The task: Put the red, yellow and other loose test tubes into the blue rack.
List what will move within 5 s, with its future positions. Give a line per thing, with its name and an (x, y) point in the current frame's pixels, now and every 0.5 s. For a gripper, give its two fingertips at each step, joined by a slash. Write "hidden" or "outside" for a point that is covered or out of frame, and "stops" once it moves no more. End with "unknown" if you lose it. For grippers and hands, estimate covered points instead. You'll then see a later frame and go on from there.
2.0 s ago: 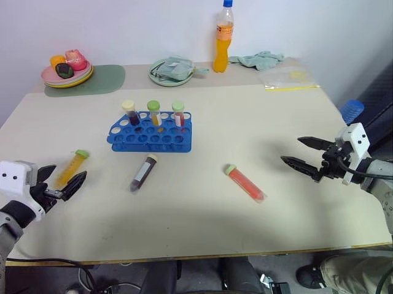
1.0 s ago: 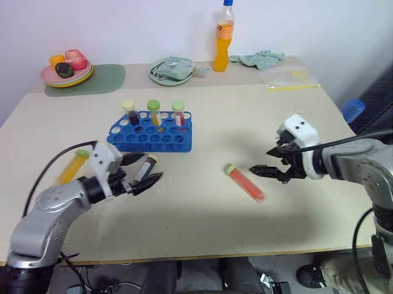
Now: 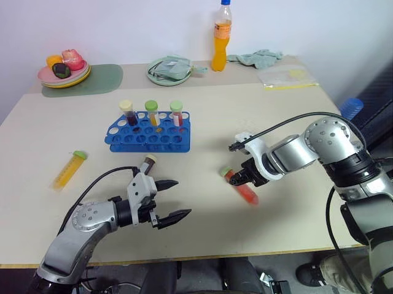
red test tube with light green cap: (240, 186) (191, 122) (164, 123) (168, 127) (171, 132) stops
yellow test tube with green cap: (70, 170) (69, 171) (64, 173) (64, 173) (64, 173) (64, 173) (62, 173) (77, 159) (123, 123) (144, 123) (151, 121)
left gripper: (179, 183)/(192, 209) (140, 157)/(160, 172) (115, 151)/(138, 162) (116, 154)/(139, 164) (105, 153)/(129, 162) (66, 151)/(72, 154) (64, 162)/(73, 168) (76, 153)/(84, 157) (116, 117)/(130, 121) (136, 118)/(150, 119) (144, 115)/(157, 116)
right gripper: (238, 175)/(230, 182) (195, 112)/(182, 119) (167, 111)/(154, 117) (172, 111)/(158, 118) (182, 89)/(158, 102) (208, 105)/(188, 127) (206, 123)/(188, 147) (204, 130)/(187, 155) (204, 141)/(189, 163) stops

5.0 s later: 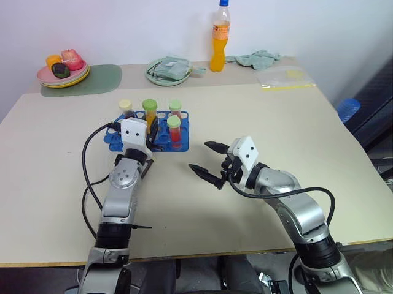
yellow test tube with green cap: (151, 121) (149, 123) (152, 127) (149, 132) stops
dark brown test tube with cream cap: (141, 173) (141, 173) (141, 173) (143, 174) (146, 177) (147, 178) (126, 171) (104, 167) (94, 167) (94, 167) (80, 141)
left gripper: (144, 115)/(157, 116) (142, 116)/(155, 118) (144, 124)/(161, 126) (138, 145)/(161, 149) (139, 167)/(155, 174) (144, 171)/(160, 177) (126, 164)/(154, 170) (106, 157)/(138, 160) (71, 150)/(100, 152) (77, 160)/(100, 166) (72, 138)/(90, 142)
right gripper: (204, 143)/(188, 164) (203, 143)/(187, 164) (204, 143)/(187, 164) (202, 150)/(189, 173) (199, 159)/(190, 186) (197, 162)/(188, 188) (197, 162)/(187, 189) (196, 162)/(186, 188) (195, 162)/(185, 188) (193, 161)/(184, 187) (195, 158)/(184, 183)

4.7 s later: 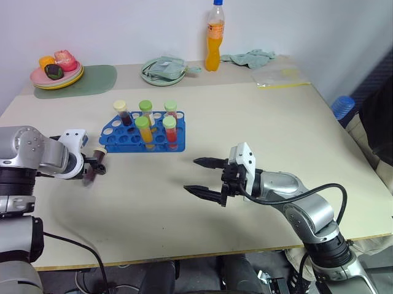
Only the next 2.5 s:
dark brown test tube with cream cap: (94, 167) (71, 123) (82, 103) (120, 115) (124, 121) (126, 122)
left gripper: (85, 164)/(105, 170) (63, 121)/(80, 124) (75, 102)/(90, 102) (114, 114)/(128, 115) (118, 120)/(131, 120) (119, 121)/(133, 120)
right gripper: (193, 160)/(183, 186) (196, 156)/(185, 180) (198, 152)/(186, 176) stops

